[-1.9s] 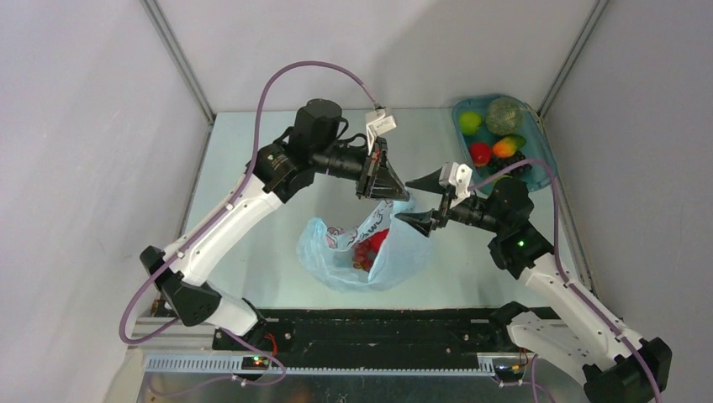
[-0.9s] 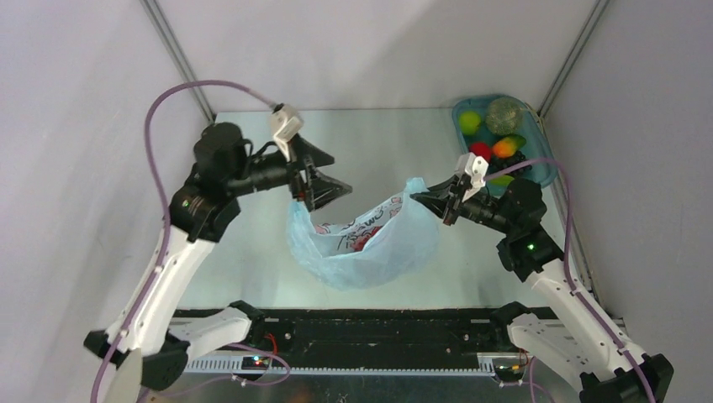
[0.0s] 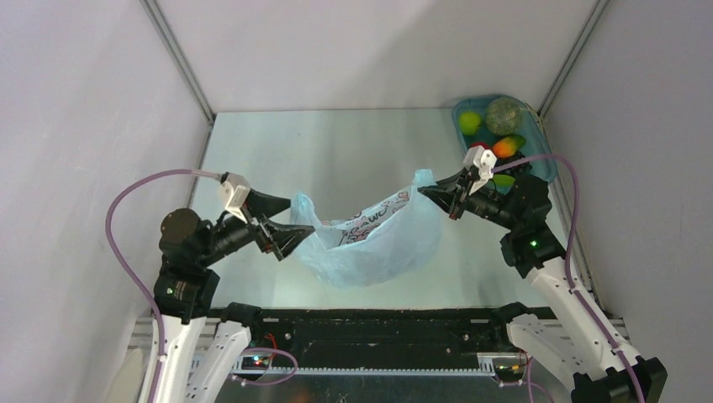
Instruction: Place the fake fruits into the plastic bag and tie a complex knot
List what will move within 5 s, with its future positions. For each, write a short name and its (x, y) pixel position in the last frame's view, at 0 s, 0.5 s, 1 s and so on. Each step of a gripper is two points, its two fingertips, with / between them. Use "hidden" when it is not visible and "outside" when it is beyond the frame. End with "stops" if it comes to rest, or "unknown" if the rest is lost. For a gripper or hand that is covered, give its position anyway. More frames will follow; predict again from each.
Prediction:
light blue plastic bag: (368, 238) (369, 238) (370, 245) (371, 251) (372, 257) (372, 257) (372, 256) (372, 256) (370, 253) (368, 249) (367, 246)
robot's left gripper: (294, 201)/(314, 224) (309, 204)/(316, 212) (339, 205)/(339, 205) (368, 204)/(368, 204) (368, 220)/(368, 221) (366, 216)/(371, 229) (366, 213)/(374, 235) (372, 221)/(372, 221) (374, 215)/(374, 215) (375, 211)/(375, 211) (356, 194)/(375, 221)
robot's right gripper: (419, 186)/(419, 186) (419, 188)/(419, 188) (407, 203)/(407, 203) (389, 223)/(389, 223) (384, 224)/(384, 224) (383, 218)/(383, 218) (379, 221)/(379, 221) (376, 230)/(381, 216) (370, 237)/(391, 206) (374, 207)/(383, 199) (387, 197)/(387, 197)

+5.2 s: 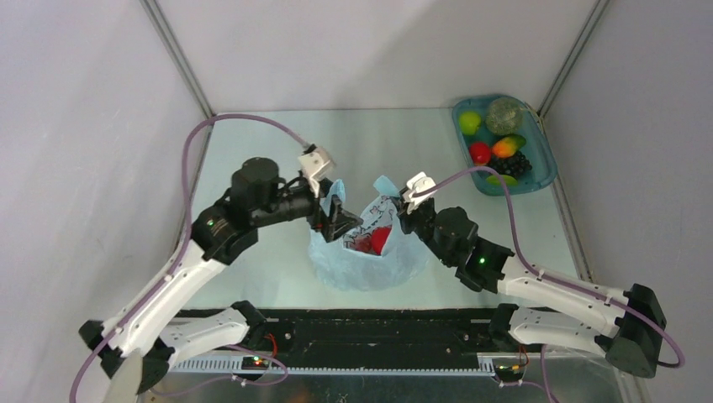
light blue plastic bag: (367, 245) (369, 244) (370, 246) (371, 248) (372, 251) (373, 253) stops
robot's left gripper: (343, 191)/(363, 219) (321, 206)/(339, 227) (348, 212)/(348, 212) (367, 207)/(367, 207) (364, 221)/(365, 222) (360, 215)/(369, 231) (361, 215)/(371, 235) (363, 214)/(372, 233) (370, 224)/(370, 224) (373, 230)/(373, 230) (374, 233)/(374, 233)
robot's right gripper: (391, 195)/(391, 195) (395, 194)/(395, 194) (391, 201)/(391, 201) (379, 220)/(379, 220) (380, 219)/(380, 219) (380, 219)/(380, 219) (383, 213)/(383, 213) (375, 220)/(375, 220) (374, 227)/(388, 208) (373, 211)/(381, 196) (366, 212)/(369, 203)

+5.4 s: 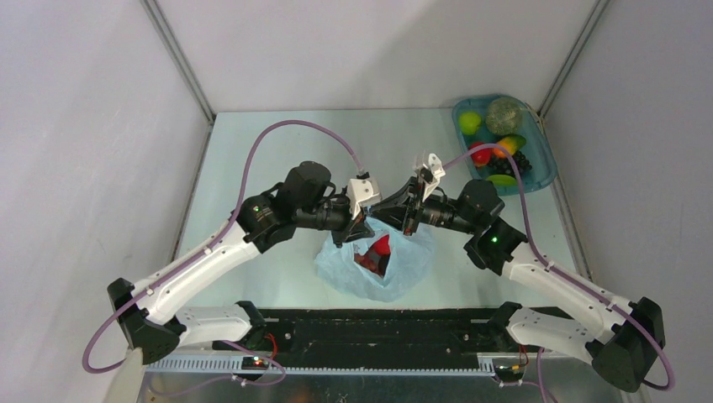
robot's left gripper: (374, 234)/(375, 234) (369, 229)/(370, 233) (360, 208)/(373, 237) (362, 193)/(378, 220) (378, 204)/(392, 222) (382, 208)/(382, 208) (366, 208)/(366, 208) (371, 219)/(371, 219) (373, 221)/(373, 221) (365, 211)/(365, 211) (360, 206)/(360, 206)
robot's right gripper: (365, 210)/(365, 210) (379, 204)/(379, 204) (384, 204)/(384, 204) (387, 199)/(387, 199) (388, 198)/(388, 198) (389, 199)/(389, 199) (393, 199)/(393, 199) (383, 219)/(387, 211) (377, 216)/(386, 199) (385, 201)/(385, 201) (373, 239)/(373, 239)

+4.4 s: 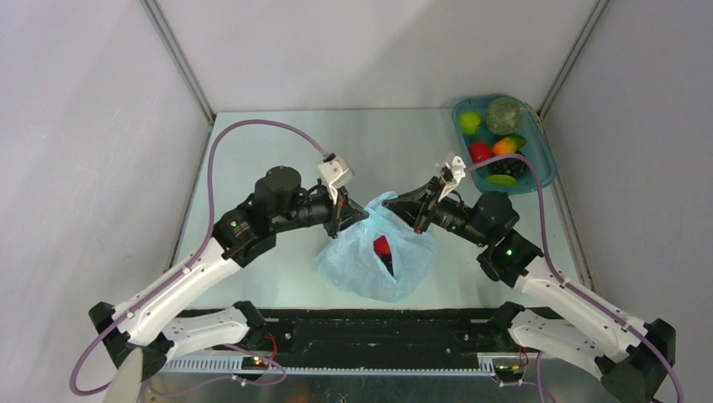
light blue plastic bag: (377, 253) (380, 252) (379, 252) (379, 253) (379, 254) (380, 252) (380, 248) (380, 247) (381, 242) (387, 236) (394, 232)
robot's left gripper: (368, 213)/(368, 213) (360, 206)/(360, 206) (359, 208)/(359, 208) (354, 203)/(373, 222) (367, 222)/(369, 224) (371, 222)/(371, 222) (371, 216)/(371, 216) (371, 216)/(371, 216) (371, 218)/(371, 218) (374, 210)/(374, 210) (375, 203)/(375, 203)
robot's right gripper: (384, 201)/(384, 201) (373, 234)/(373, 234) (375, 243)/(375, 243) (374, 243)/(374, 243) (375, 243)/(375, 243) (388, 242)/(409, 216) (391, 249)/(413, 221) (382, 239)/(407, 210) (399, 209)/(402, 206) (409, 200)/(409, 200) (422, 214)/(443, 206)

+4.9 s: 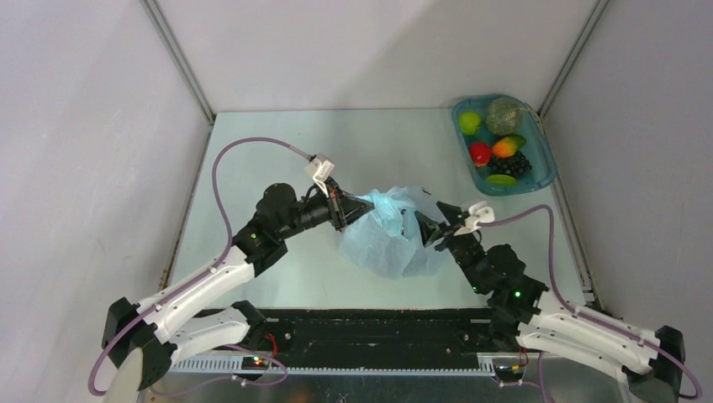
light blue plastic bag: (393, 233) (394, 232) (393, 234) (393, 240) (397, 244) (397, 242) (395, 228) (391, 222) (390, 261) stops
robot's left gripper: (374, 205)/(374, 205) (378, 199)/(378, 199) (376, 203)/(376, 203) (379, 212)/(379, 212) (382, 222)/(382, 222) (387, 231)/(387, 231) (370, 219)/(392, 248) (338, 206)/(361, 230) (371, 226)/(385, 234) (382, 235)/(392, 237) (394, 228)/(400, 228)
robot's right gripper: (416, 211)/(436, 202) (413, 209)/(427, 209) (385, 214)/(399, 228) (380, 208)/(396, 225) (380, 203)/(390, 214) (380, 208)/(383, 211) (380, 197)/(380, 197) (387, 202)/(387, 202) (387, 230)/(387, 230) stops

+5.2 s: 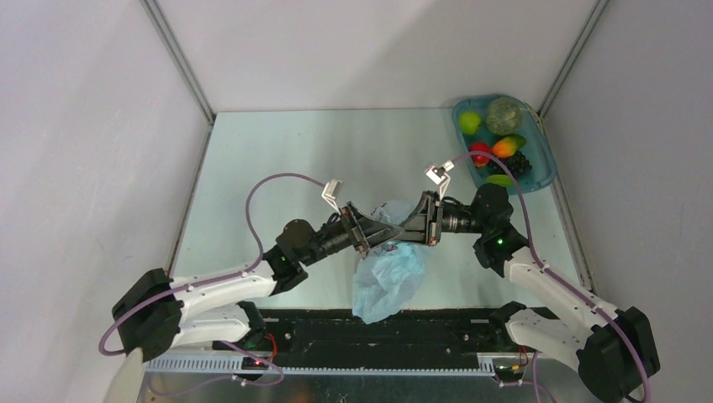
light blue plastic bag: (390, 263) (390, 264) (389, 265) (389, 265) (389, 265) (389, 264) (390, 263) (390, 263) (389, 262) (389, 240) (384, 234)
robot's left gripper: (398, 228)/(403, 227) (400, 233)/(403, 233) (380, 236)/(381, 237) (379, 238)/(382, 238) (383, 232)/(385, 232) (383, 234)/(383, 234) (379, 231)/(379, 231) (374, 231)/(374, 231) (375, 230)/(375, 230) (356, 191)/(356, 191) (333, 213)/(333, 213)
robot's right gripper: (387, 236)/(387, 236) (387, 236)/(387, 236) (387, 237)/(387, 237) (387, 237)/(387, 237) (387, 238)/(387, 238) (389, 241)/(390, 235) (407, 251)/(416, 243) (401, 274)/(409, 265) (399, 263)/(399, 263) (426, 206)/(426, 206) (443, 219)/(443, 219)

